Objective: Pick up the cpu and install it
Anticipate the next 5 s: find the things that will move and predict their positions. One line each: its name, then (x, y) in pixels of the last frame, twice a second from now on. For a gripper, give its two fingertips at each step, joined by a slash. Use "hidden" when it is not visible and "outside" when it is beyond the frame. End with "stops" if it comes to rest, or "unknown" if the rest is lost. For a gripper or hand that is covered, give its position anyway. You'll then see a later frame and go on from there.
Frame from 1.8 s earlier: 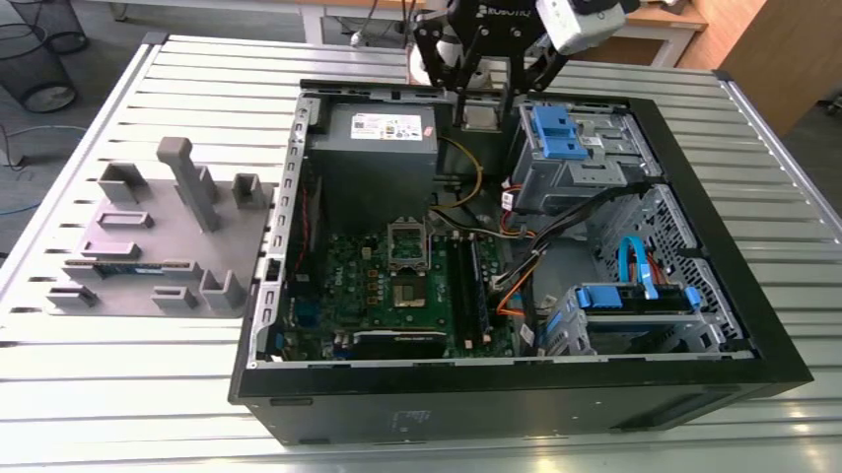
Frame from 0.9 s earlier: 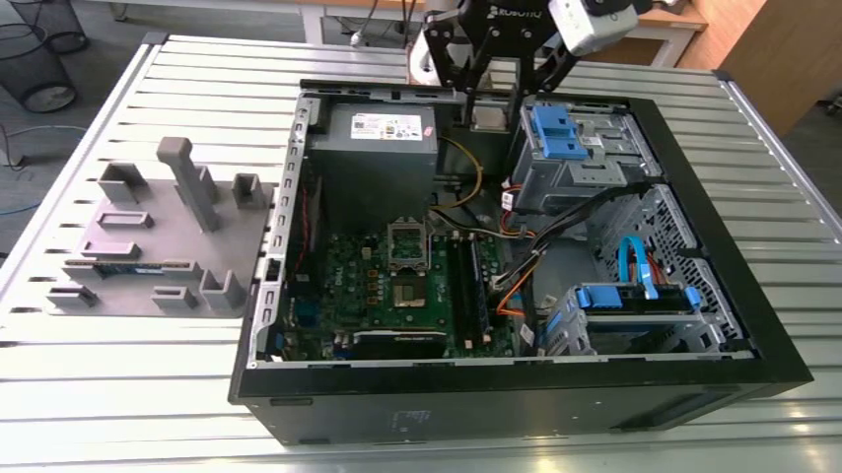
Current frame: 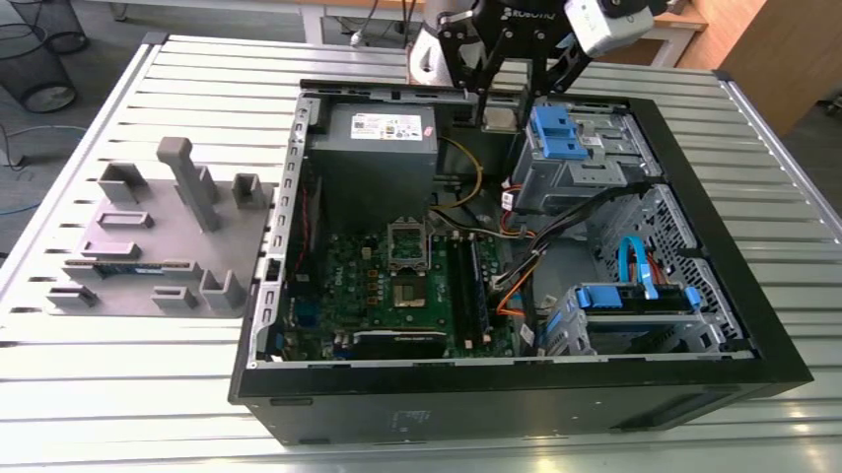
square silver CPU: (499, 118) (504, 119) (510, 120) (517, 121) (522, 121) (527, 122) (533, 122) (538, 122) (544, 122) (550, 122) (554, 123)
gripper: (518, 122)/(480, 122) (523, 123)/(485, 122) (528, 123)/(491, 122) (535, 123)/(497, 123) (540, 123)/(503, 123) (545, 123)/(508, 123) (550, 123)/(513, 123) (556, 124)/(518, 123) (561, 124)/(524, 124) (566, 124)/(529, 124) (571, 124)/(534, 124)

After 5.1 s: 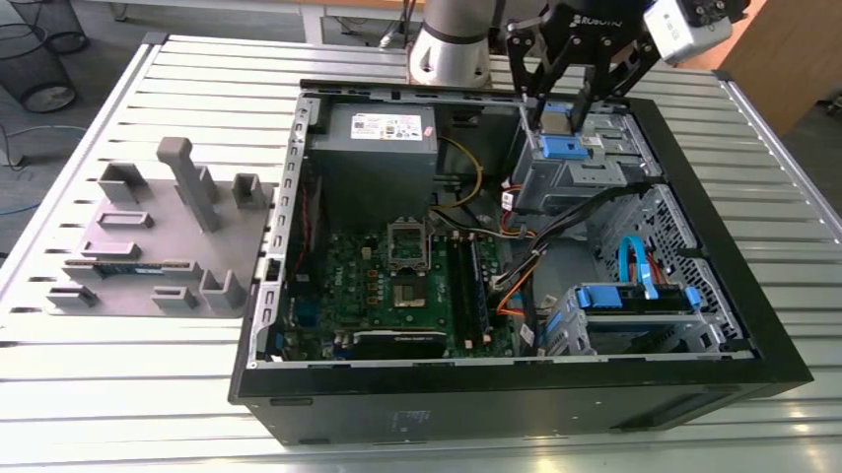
square silver CPU: (555, 124) (558, 124) (556, 124) (547, 125) (535, 125) (525, 125) (516, 125) (515, 125) (514, 125) (508, 128) (499, 134)
gripper: (572, 124)/(535, 124) (577, 125)/(540, 124) (577, 125)/(540, 125) (566, 126)/(529, 126) (554, 126)/(516, 127) (542, 127)/(505, 127) (534, 127)/(497, 127) stops

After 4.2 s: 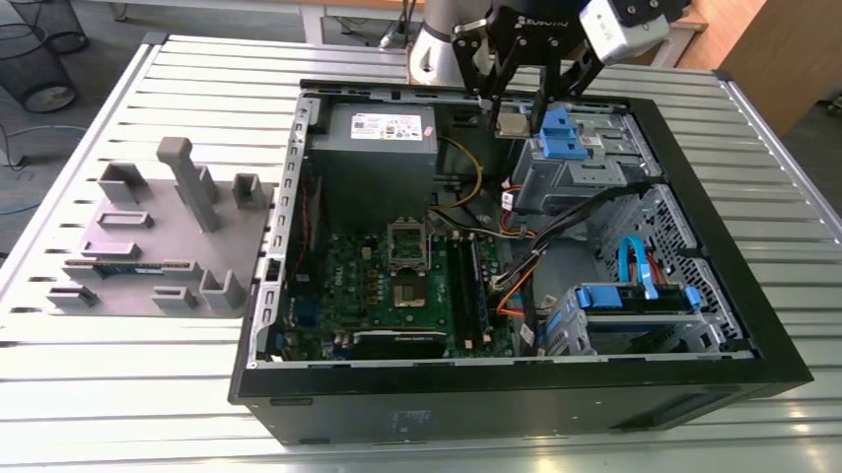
square silver CPU: (513, 125) (505, 130) (496, 136) (487, 142) (479, 147) (471, 153) (464, 159) (457, 166) (452, 168) stops
gripper: (532, 127)/(494, 127) (532, 128)/(494, 128) (529, 132)/(490, 133) (515, 140)/(477, 140) (501, 150)/(462, 150) (490, 159)/(451, 159) (483, 166)/(443, 167) (477, 171)/(438, 171) (474, 173)/(435, 173) stops

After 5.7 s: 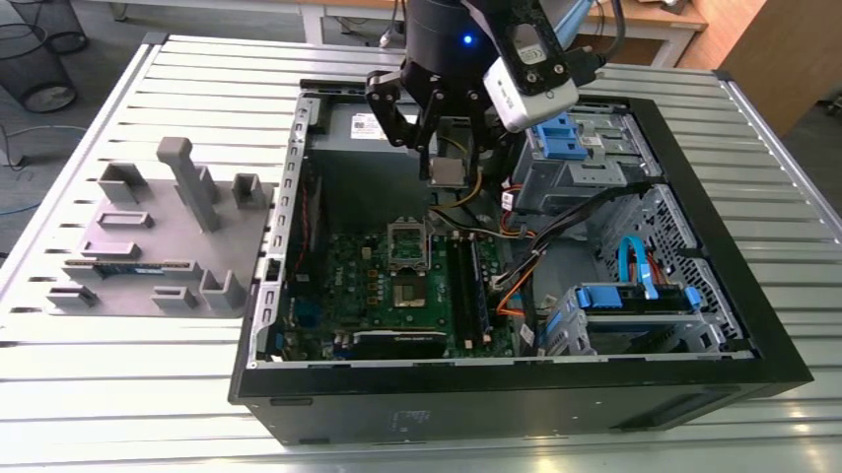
square silver CPU: (447, 172) (446, 173) (443, 174) (437, 176) (434, 176) (433, 176) (432, 176) (432, 176) (431, 177) (427, 180) (425, 183)
gripper: (469, 175)/(429, 176) (469, 176)/(429, 176) (466, 177)/(426, 178) (459, 180)/(420, 180) (455, 180)/(416, 181) (455, 180)/(415, 181) (454, 181)/(414, 181) (453, 181)/(414, 181) (453, 181)/(414, 181) (449, 183)/(410, 184) (447, 187)/(408, 188)

